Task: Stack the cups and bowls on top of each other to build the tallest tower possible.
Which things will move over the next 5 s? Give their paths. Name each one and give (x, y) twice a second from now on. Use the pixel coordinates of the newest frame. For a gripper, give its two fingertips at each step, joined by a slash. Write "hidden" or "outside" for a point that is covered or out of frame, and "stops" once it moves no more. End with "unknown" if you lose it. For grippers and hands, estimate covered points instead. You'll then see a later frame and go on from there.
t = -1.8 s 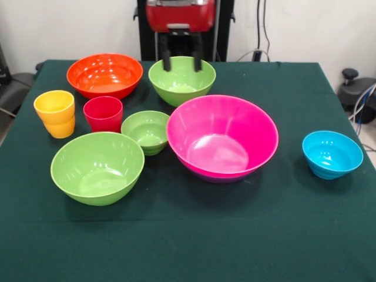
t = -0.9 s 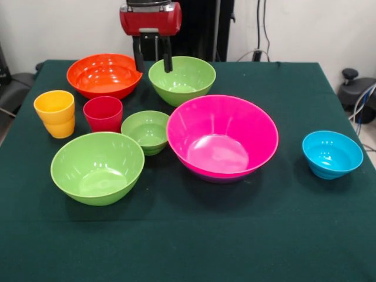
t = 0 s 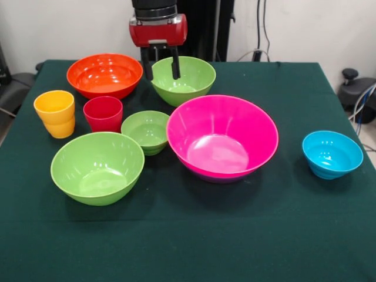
green bowl: (182, 80) (182, 80) (182, 80) (182, 80) (181, 79) (172, 78) (172, 79) (181, 76) stops
robot gripper: (150, 80)/(177, 79) (151, 88)/(177, 86) (150, 89)/(176, 89) (142, 89)/(169, 88) (137, 90)/(163, 90) (139, 109)/(164, 110) (139, 108)/(166, 110) (133, 99)/(161, 100) (125, 81)/(152, 81) (130, 79)/(158, 79) (150, 85)/(179, 86)

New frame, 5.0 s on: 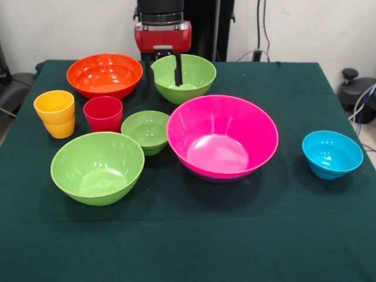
robot gripper: (150, 85)/(179, 86) (149, 90)/(177, 91) (146, 100)/(176, 101) (150, 107)/(176, 107) (143, 105)/(170, 106) (134, 97)/(162, 98) (128, 85)/(158, 86) (128, 79)/(158, 80) (133, 78)/(163, 78) (113, 72)/(140, 73) (109, 75)/(135, 75)

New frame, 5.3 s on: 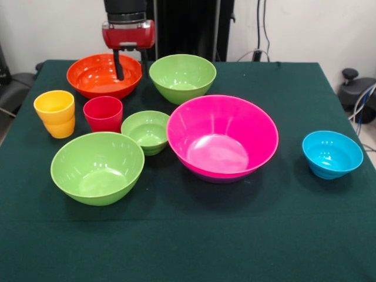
green bowl: (183, 79) (183, 79) (183, 79) (183, 79) (183, 79) (183, 79) (183, 79) (182, 77) (189, 83) (192, 85) (192, 85)
robot gripper: (121, 80)/(146, 79) (131, 82)/(156, 81) (131, 80)/(156, 79) (118, 74)/(142, 73) (112, 71)/(136, 70) (115, 72)/(139, 71) (123, 74)/(146, 72) (128, 76)/(150, 75) stops

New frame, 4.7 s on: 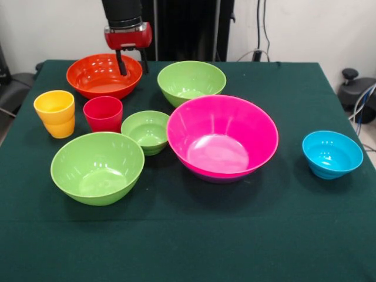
orange bowl: (105, 76) (105, 76) (112, 70) (113, 67) (109, 68) stops
robot gripper: (124, 75)/(146, 73) (126, 76)/(148, 74) (133, 81)/(155, 78) (132, 81)/(153, 79) (129, 83)/(150, 80) (126, 80)/(148, 81) (122, 78)/(146, 81) (122, 78)/(145, 81) (124, 78)/(148, 82) stops

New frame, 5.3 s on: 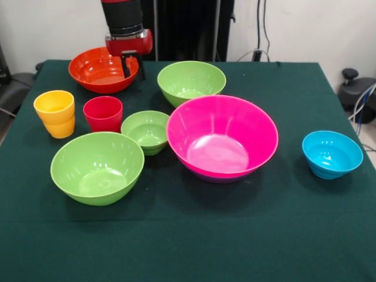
orange bowl: (104, 70) (103, 70) (100, 50) (94, 25) (98, 8) (122, 14) (133, 22) (135, 29) (151, 46) (169, 60) (173, 68)
robot gripper: (128, 78)/(143, 80) (128, 78)/(143, 80) (116, 40)/(128, 48) (109, 11)/(119, 17) (119, 0)/(129, 0) (147, 0)/(158, 0) (161, 2)/(172, 4) (165, 8)/(177, 11) (183, 31)/(195, 33) (202, 50)/(213, 52) (205, 59)/(216, 61)

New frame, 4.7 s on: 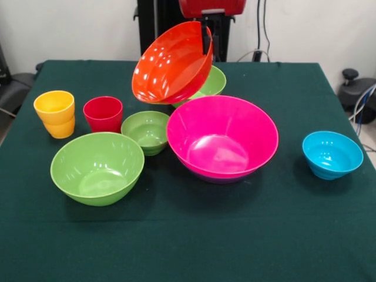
orange bowl: (173, 63) (173, 72) (198, 77) (204, 80) (189, 82) (178, 82) (181, 84) (200, 92) (209, 104) (207, 112) (211, 112)
robot gripper: (206, 54)/(217, 56) (204, 63)/(215, 64) (233, 69)/(244, 70) (240, 73)/(250, 73) (223, 75)/(233, 76) (211, 75)/(221, 76) (214, 77)/(225, 78) (236, 85)/(247, 86) (246, 100)/(256, 100) (243, 106)/(254, 106) (235, 106)/(260, 106)

